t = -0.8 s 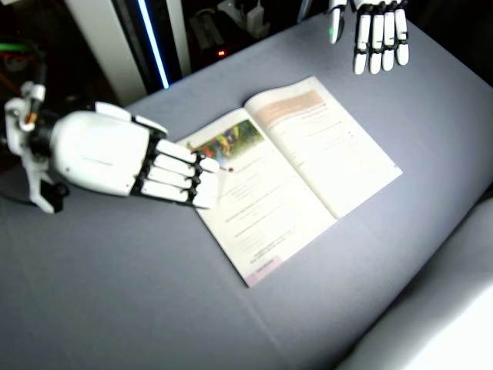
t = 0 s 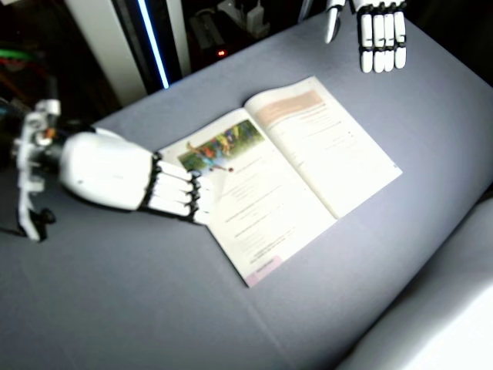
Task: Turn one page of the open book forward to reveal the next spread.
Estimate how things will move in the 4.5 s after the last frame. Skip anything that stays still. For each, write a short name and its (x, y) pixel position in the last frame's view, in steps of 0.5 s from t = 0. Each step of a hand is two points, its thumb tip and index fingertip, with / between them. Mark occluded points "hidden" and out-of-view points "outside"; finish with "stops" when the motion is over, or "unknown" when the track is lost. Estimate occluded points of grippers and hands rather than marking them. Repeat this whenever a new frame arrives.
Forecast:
printed book page: (247, 190) (255, 184) (263, 178) (273, 169) (288, 156) (302, 143) (314, 144) (323, 144) stops
left white robot hand: (146, 157)/(211, 183) (162, 151)/(225, 176) (178, 145)/(238, 168) (205, 133)/(259, 153) (251, 109)/(292, 127) (297, 86)/(324, 100) (305, 44)/(340, 45) (303, 19)/(345, 14) (261, 70)/(306, 77) (235, 101)/(282, 115)
right white robot hand: (328, 42)/(367, 71) (328, 41)/(366, 71) (328, 40)/(365, 70) (333, 38)/(374, 66) (348, 32)/(397, 55) (363, 25)/(419, 45) (362, 28)/(416, 49) (360, 29)/(413, 52) (358, 29)/(410, 52) (357, 29)/(408, 52)

